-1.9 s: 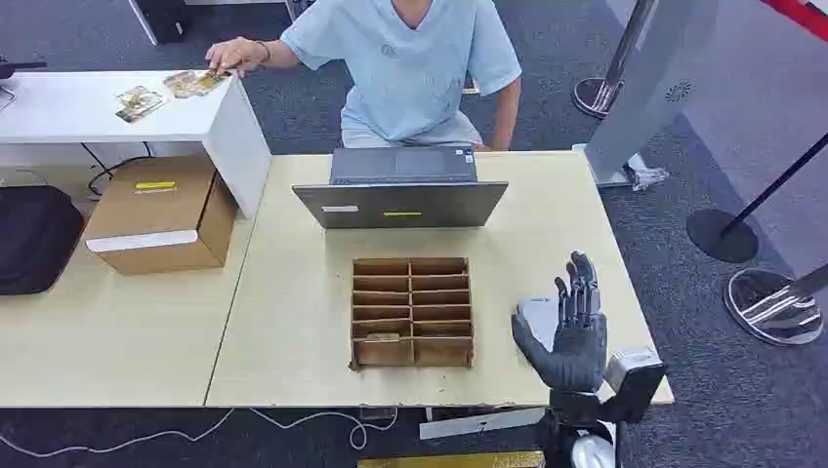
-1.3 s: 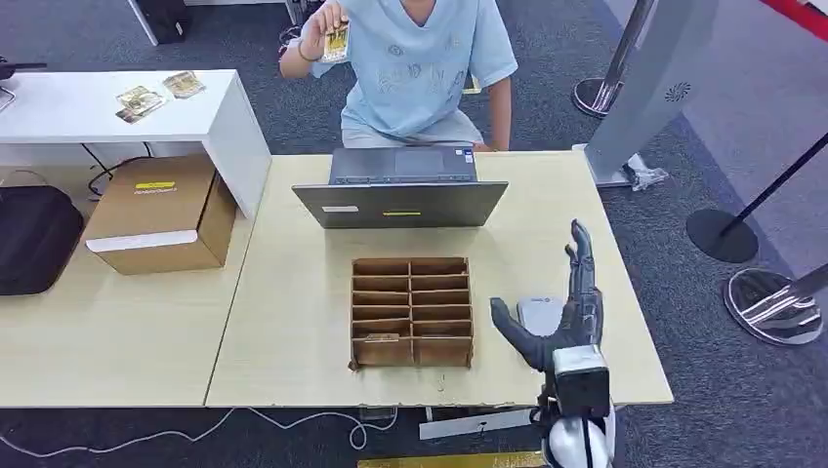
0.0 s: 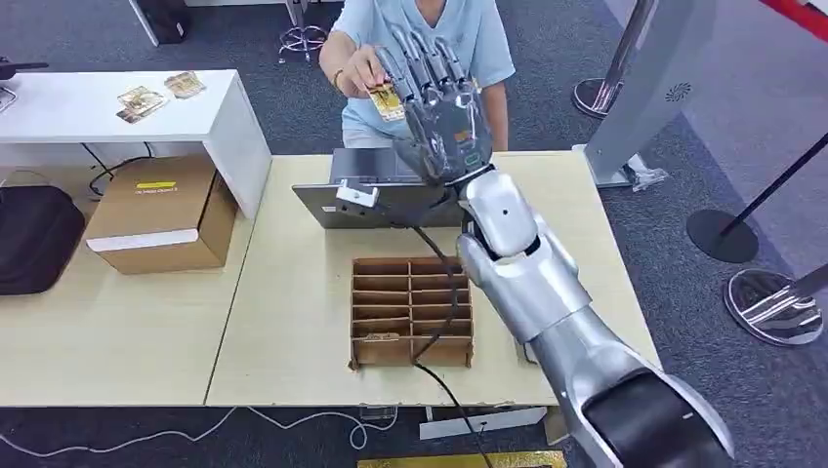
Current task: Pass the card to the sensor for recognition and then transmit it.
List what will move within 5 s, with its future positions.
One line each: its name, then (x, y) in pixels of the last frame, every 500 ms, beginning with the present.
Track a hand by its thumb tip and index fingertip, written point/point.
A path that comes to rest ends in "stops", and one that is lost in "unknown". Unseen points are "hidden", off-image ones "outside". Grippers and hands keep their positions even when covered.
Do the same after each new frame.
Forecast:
yellow picture card: (387, 100) (382, 111) (389, 111) (396, 107) (403, 83) (411, 67) (482, 54) (570, 90) (633, 202) (611, 285) (579, 306)
robot hand: (397, 146)/(379, 48) (400, 132)/(374, 40) (403, 131)/(378, 39) (406, 125)/(384, 40) (408, 88)/(402, 52) (411, 76)/(414, 49) (487, 62)/(499, 35) (579, 95)/(597, 74) (643, 204)/(660, 194) (622, 286)/(638, 274) (589, 306)/(606, 293)
human hand on the left: (369, 89)/(380, 81) (364, 98)/(378, 89) (371, 100)/(384, 92) (378, 101)/(389, 92) (387, 89)/(396, 74) (397, 81)/(401, 58) (396, 117)/(393, 110) (396, 144)/(388, 151) stops

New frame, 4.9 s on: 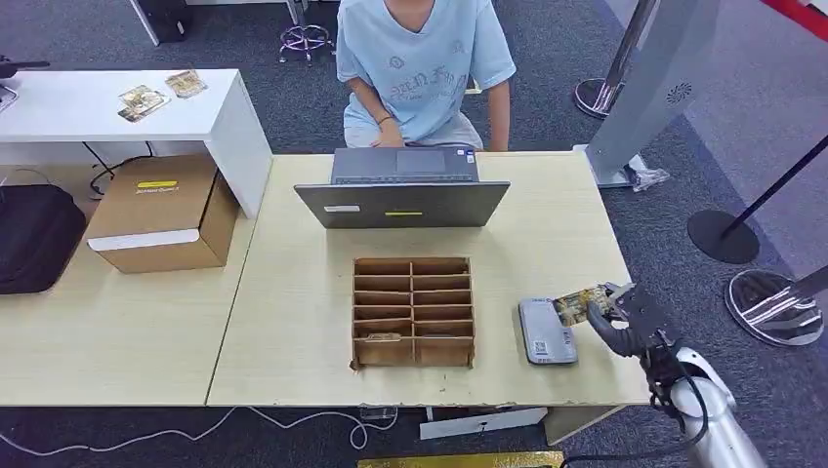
yellow picture card: (581, 305) (571, 307) (561, 310) (558, 312) (557, 315) (558, 290) (564, 223) (560, 140) (511, 87) (426, 78) (420, 87)
robot hand: (591, 305)/(608, 292) (581, 308)/(598, 295) (570, 311)/(588, 298) (567, 313)/(583, 300) (565, 314)/(580, 302) (566, 289)/(581, 276) (571, 224)/(589, 209) (568, 144)/(589, 128) (516, 91)/(534, 71) (429, 82)/(438, 56) (423, 92)/(426, 63)
human hand on the left: (400, 142)/(391, 150) (400, 142)/(391, 150) (400, 142)/(391, 150) (400, 143)/(391, 150) (401, 143)/(392, 151) (401, 143)/(392, 151) (401, 143)/(392, 150) (401, 142)/(392, 150) (399, 142)/(390, 150) (397, 142)/(389, 150) (404, 111)/(403, 126)

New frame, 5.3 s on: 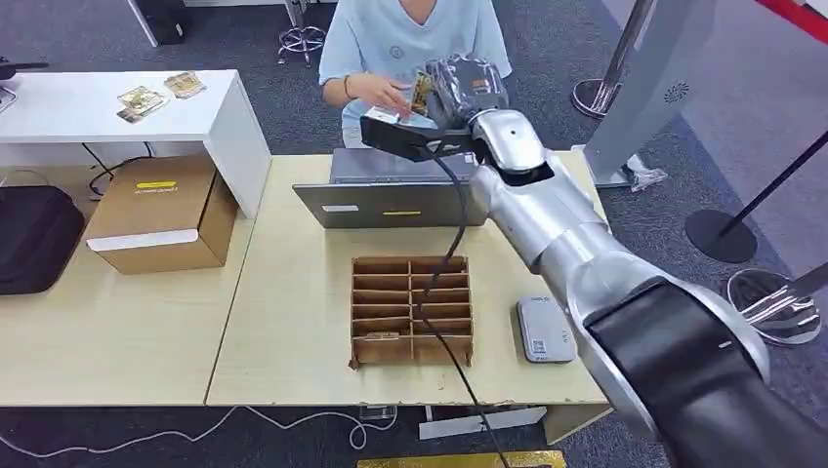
yellow picture card: (430, 94) (431, 94) (432, 93) (431, 94) (429, 94) (420, 91) (391, 73) (319, 61) (212, 77) (194, 79) (196, 82)
robot hand: (433, 100)/(433, 70) (435, 100)/(434, 71) (436, 100)/(434, 71) (435, 101)/(431, 69) (446, 105)/(437, 53) (480, 103)/(483, 20) (555, 148)/(598, 80) (600, 262)/(658, 230) (520, 350)/(547, 312) (478, 362)/(522, 308) (495, 358)/(549, 308)
human hand on the left: (409, 88)/(413, 109) (415, 94)/(422, 113) (418, 97)/(427, 115) (416, 97)/(425, 115) (412, 94)/(420, 109) (405, 88)/(413, 101) (380, 77)/(389, 88) (315, 62)/(319, 68) (220, 62)/(210, 65) (204, 63)/(191, 65) (228, 68)/(215, 69)

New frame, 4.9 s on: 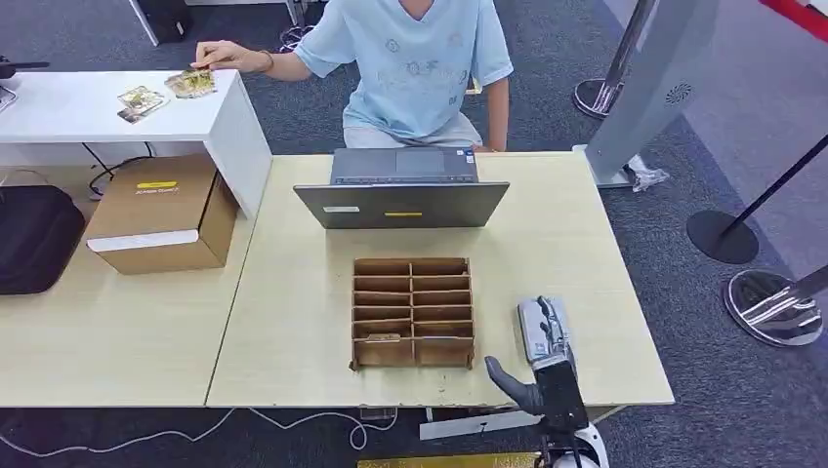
robot hand: (490, 361)/(542, 314) (512, 345)/(574, 286) (492, 356)/(534, 298) (471, 370)/(505, 303) (468, 372)/(495, 306) (468, 372)/(487, 306) (468, 371)/(479, 306) (467, 372)/(475, 307) (463, 365)/(470, 302) (461, 352)/(464, 287) (461, 348)/(465, 281)
human hand on the left: (207, 65)/(193, 65) (314, 83)/(305, 85) (399, 130)/(393, 136) (419, 143)/(414, 150) (415, 143)/(410, 151) (411, 142)/(406, 150) (406, 141)/(402, 150) (403, 142)/(400, 151) (407, 143)/(403, 151) stops
human hand on the right: (474, 147)/(483, 159) (471, 147)/(479, 159) (432, 146)/(434, 157) (421, 146)/(421, 156) (417, 145)/(418, 156) (412, 144)/(414, 155) (408, 142)/(410, 154) (404, 143)/(407, 155) (407, 144)/(409, 155) (407, 143)/(408, 154) (414, 142)/(415, 154)

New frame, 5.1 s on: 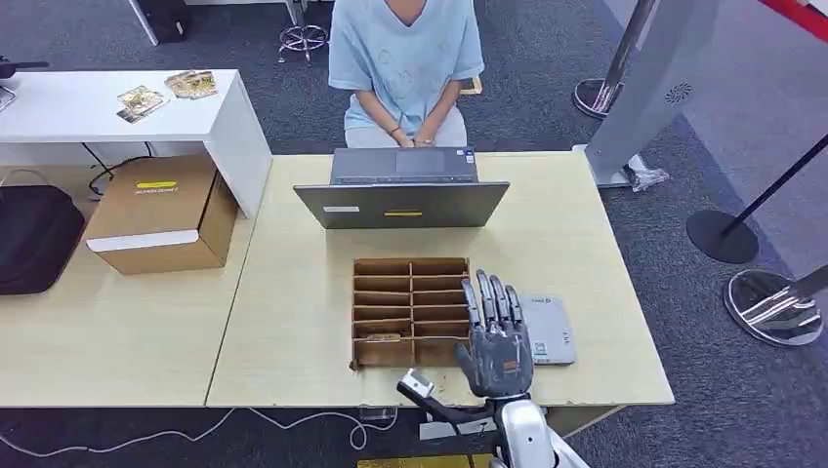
robot hand: (461, 348)/(466, 281) (453, 345)/(458, 279) (442, 354)/(445, 285) (441, 359)/(442, 288) (443, 363)/(442, 291) (444, 365)/(443, 294) (446, 361)/(447, 299) (449, 350)/(453, 318) stops
human hand on the left: (414, 142)/(409, 151) (430, 141)/(426, 150) (454, 137)/(454, 146) (460, 133)/(461, 142) (462, 129)/(463, 139) (463, 129)/(464, 138) (456, 138)/(456, 147) (439, 141)/(436, 150) (433, 142)/(430, 150) (428, 143)/(424, 151) (423, 143)/(419, 151)
human hand on the right: (415, 142)/(417, 154) (430, 138)/(436, 150) (449, 129)/(460, 140) (453, 124)/(465, 136) (453, 121)/(466, 132) (459, 121)/(473, 129) (478, 132)/(494, 132) (464, 140)/(482, 150) (458, 145)/(472, 155) (452, 149)/(462, 161) (446, 153)/(454, 165)

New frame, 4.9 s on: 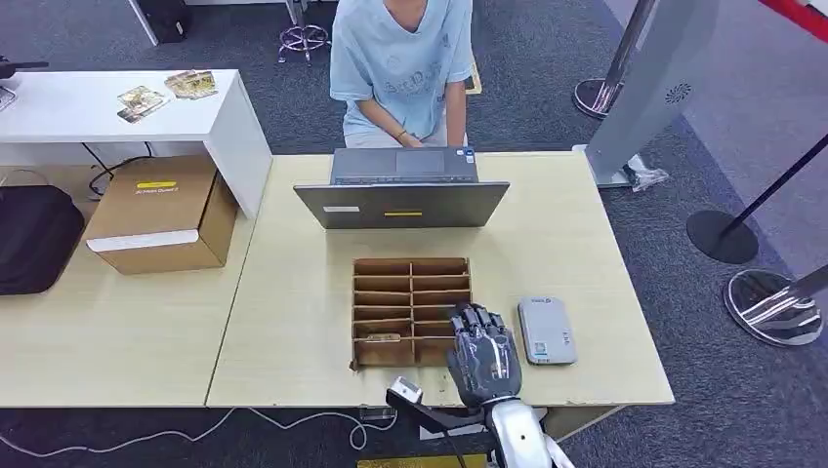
yellow picture card: (442, 340) (442, 341) (441, 342) (441, 342) (441, 341) (442, 338) (445, 327) (449, 317) (450, 304) (445, 264) (441, 225)
robot hand: (452, 350)/(454, 318) (451, 352)/(452, 324) (450, 350)/(450, 331) (449, 350)/(450, 332) (449, 348)/(450, 331) (450, 345)/(451, 329) (455, 339)/(456, 322) (461, 332)/(461, 314) (463, 325)/(463, 305) (458, 286)/(458, 266) (454, 247)/(454, 227)

